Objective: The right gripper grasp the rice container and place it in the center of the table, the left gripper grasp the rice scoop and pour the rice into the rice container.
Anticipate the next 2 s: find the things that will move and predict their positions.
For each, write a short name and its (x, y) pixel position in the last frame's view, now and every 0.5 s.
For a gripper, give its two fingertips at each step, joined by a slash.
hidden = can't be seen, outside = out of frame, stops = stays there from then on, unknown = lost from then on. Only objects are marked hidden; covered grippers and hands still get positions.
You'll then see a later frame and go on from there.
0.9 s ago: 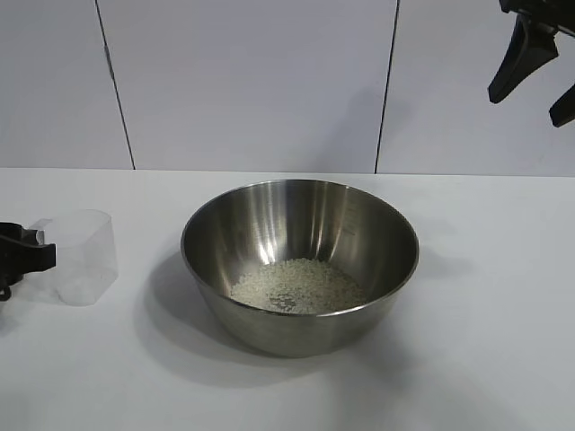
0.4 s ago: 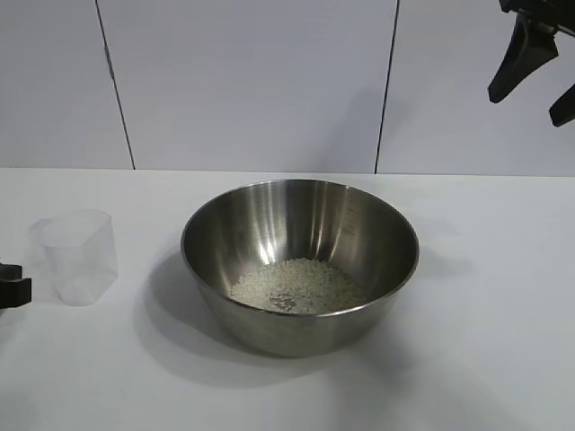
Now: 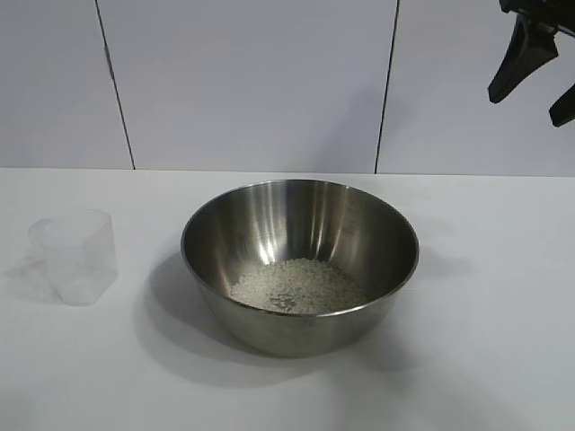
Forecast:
robot's left gripper: outside outside (40, 93)/(72, 89) (112, 108)/(145, 94) (131, 98)/(164, 78)
robot's right gripper: (507, 104)/(548, 118) (507, 104)/(548, 118) (501, 119)/(543, 136) (466, 98)/(503, 125) (466, 99)/(503, 125)

